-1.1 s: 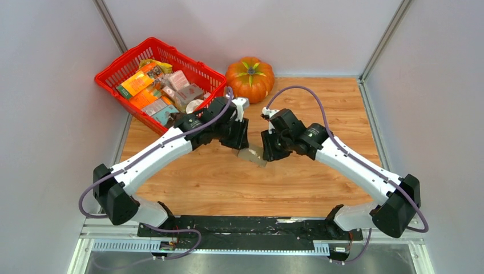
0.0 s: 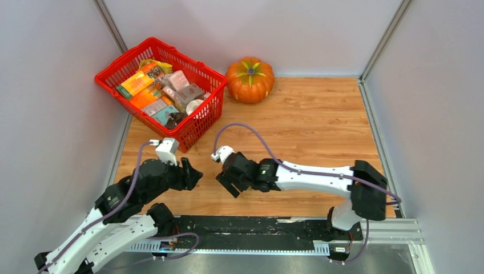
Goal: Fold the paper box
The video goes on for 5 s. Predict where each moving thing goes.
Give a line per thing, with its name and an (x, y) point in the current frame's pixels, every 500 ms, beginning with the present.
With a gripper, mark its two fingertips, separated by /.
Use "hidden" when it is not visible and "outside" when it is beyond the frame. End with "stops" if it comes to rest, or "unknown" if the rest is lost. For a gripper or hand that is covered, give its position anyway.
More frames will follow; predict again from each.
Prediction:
brown paper box: hidden hidden (258, 158) (280, 149) (301, 140) (313, 138) (323, 136) (323, 136) (323, 136) hidden hidden
robot's left gripper: (189, 171)/(202, 173) (178, 176)/(188, 177) (180, 177)/(189, 178) (183, 177)/(191, 178) (184, 171)/(192, 173) (187, 171)/(196, 174) (188, 171)/(196, 174) (191, 170)/(199, 173) (190, 171)/(198, 174) (188, 171)/(196, 174) (186, 171)/(202, 175)
robot's right gripper: (231, 187)/(243, 173) (234, 180)/(242, 168) (246, 165)/(256, 156) (276, 138)/(288, 134) (294, 133)/(308, 130) (300, 138)/(313, 131) (297, 136)/(312, 131) (280, 127)/(295, 136) (296, 133)/(308, 147) (310, 134)/(319, 149) (318, 127)/(325, 143)

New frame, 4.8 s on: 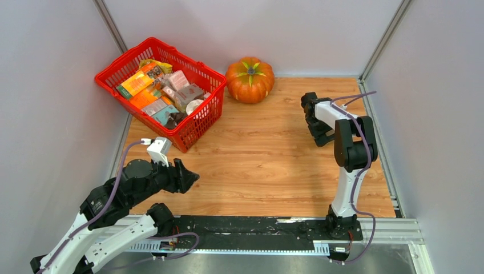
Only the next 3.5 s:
robot's left gripper: (186, 171)/(199, 175) (189, 171)/(205, 175) (196, 169)/(212, 173) (199, 169)/(215, 173) (202, 169)/(218, 173) (207, 168)/(222, 172) (212, 169)/(227, 172) (212, 148)/(228, 155)
robot's right gripper: (315, 129)/(323, 145) (324, 123)/(331, 140) (334, 121)/(339, 138) (337, 119)/(342, 136) (341, 119)/(346, 136) (341, 119)/(347, 135) (281, 109)/(300, 119) (294, 84)/(321, 83)

